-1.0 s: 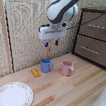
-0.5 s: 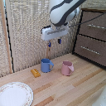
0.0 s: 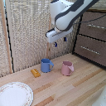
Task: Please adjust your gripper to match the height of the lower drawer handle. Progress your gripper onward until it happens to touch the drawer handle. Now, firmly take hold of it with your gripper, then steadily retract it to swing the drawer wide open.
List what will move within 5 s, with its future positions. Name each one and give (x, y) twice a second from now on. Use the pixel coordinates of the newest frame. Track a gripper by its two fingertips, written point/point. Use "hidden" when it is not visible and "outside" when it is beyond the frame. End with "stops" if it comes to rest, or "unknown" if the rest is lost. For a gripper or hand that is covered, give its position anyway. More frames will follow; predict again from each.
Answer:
brown fabric drawer: (92, 50) (92, 50) (92, 50) (92, 50) (92, 50) (92, 50) (92, 50) (92, 50) (92, 50) (92, 51) (90, 53)
gripper: (65, 41)/(57, 45) (69, 41)/(62, 47) (72, 42)/(66, 49) (76, 41)/(71, 48) (81, 39)/(76, 47) (85, 42)/(81, 50) (90, 46)/(86, 54) (93, 47)/(90, 54) (91, 49)/(90, 53) (89, 50)/(89, 51) (83, 52)/(83, 53)

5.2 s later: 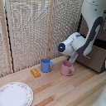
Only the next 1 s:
brown fabric drawer: (89, 53) (88, 53) (87, 54)
pink mug: (67, 68) (64, 69) (64, 69)
gripper: (81, 53)/(81, 54) (79, 53)/(78, 55) (77, 53)/(75, 56)

